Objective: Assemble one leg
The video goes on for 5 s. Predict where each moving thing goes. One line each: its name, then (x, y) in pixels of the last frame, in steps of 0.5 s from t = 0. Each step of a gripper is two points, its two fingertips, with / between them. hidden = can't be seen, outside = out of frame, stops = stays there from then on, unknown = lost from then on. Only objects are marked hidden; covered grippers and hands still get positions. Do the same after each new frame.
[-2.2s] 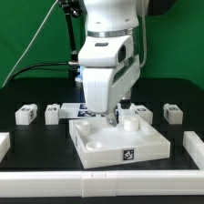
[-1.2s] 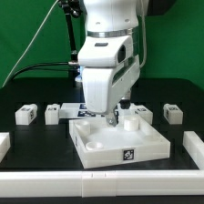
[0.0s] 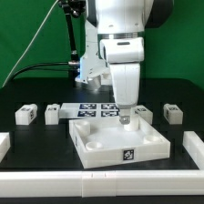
white square tabletop: (116, 139) (116, 139) (116, 139) (113, 139) (111, 139) (115, 144) (123, 150) (131, 155) (149, 154) stops
gripper: (125, 122)/(122, 113) (128, 121)/(119, 112) (116, 132)/(110, 121) (114, 129)/(111, 124) (113, 127)/(112, 126) (113, 127)/(112, 126) (126, 140)/(126, 139) (136, 140)/(135, 139) (149, 140)/(148, 138) (151, 145)/(145, 133) (152, 147)/(144, 131)

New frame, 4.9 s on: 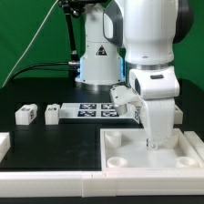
white table leg with tags: (173, 114) (173, 114) (173, 114) (173, 114) (173, 114) (173, 114) (173, 114) (173, 114) (174, 114) (176, 112) (177, 103)
gripper: (152, 147)/(144, 131) (160, 126)/(156, 114) (159, 122)/(160, 110) (158, 118)/(179, 110) (179, 113)/outside (173, 109)/(200, 104) (170, 108)/(194, 105) (164, 112)/(188, 108) (164, 113)/(183, 110) (169, 113)/(179, 111) (169, 97)/(180, 95)

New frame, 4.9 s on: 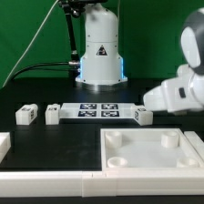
white table leg with tags: (177, 106) (177, 94) (172, 88) (166, 88) (159, 88) (164, 93) (169, 98) (170, 109) (175, 116) (187, 121) (190, 128)
gripper: (169, 106)/(179, 104) (170, 90)/(181, 87) (169, 91)/(180, 89) (153, 86)/(165, 84) (151, 86)/(163, 84) (150, 97)/(164, 95) (155, 99)/(168, 97) (158, 114)/(173, 111) (161, 115)/(176, 112) (176, 126)/(192, 122) (183, 127)/(198, 123)

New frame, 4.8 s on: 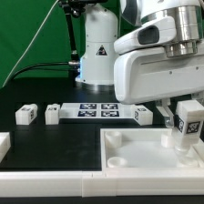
white table leg with tags: (188, 127) (193, 130) (196, 133) (195, 134) (196, 134) (194, 133) (190, 135) (191, 138) (191, 141) stops
gripper: (176, 126)/(192, 123) (191, 133)/outside (185, 133)/(200, 129) (185, 134)/(201, 131) (185, 133)/(200, 130) (184, 133)/(199, 130) (178, 134)/(194, 130) (183, 136)/(198, 133) (180, 140)/(195, 136) (171, 142)/(202, 134) (173, 137)/outside

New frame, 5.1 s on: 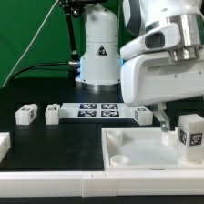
gripper: (173, 131)/outside (168, 129)/(202, 122) (173, 126)/outside (167, 130)/(202, 121) (166, 131)/(194, 124) (173, 130)/(189, 126) (183, 127)/(202, 129) (193, 126)/outside (183, 128)/outside (176, 135)/outside (181, 138)/outside

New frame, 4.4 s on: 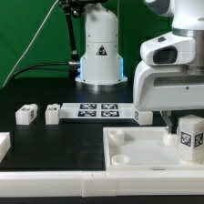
gripper: (176, 133)/outside (180, 138)/outside (186, 135)/(201, 130) (184, 133)/(202, 132) (185, 132)/(202, 137) (182, 129)/outside (177, 132)/outside (178, 138)/outside (184, 137)/outside (184, 133)/(202, 134) (185, 133)/(202, 139)

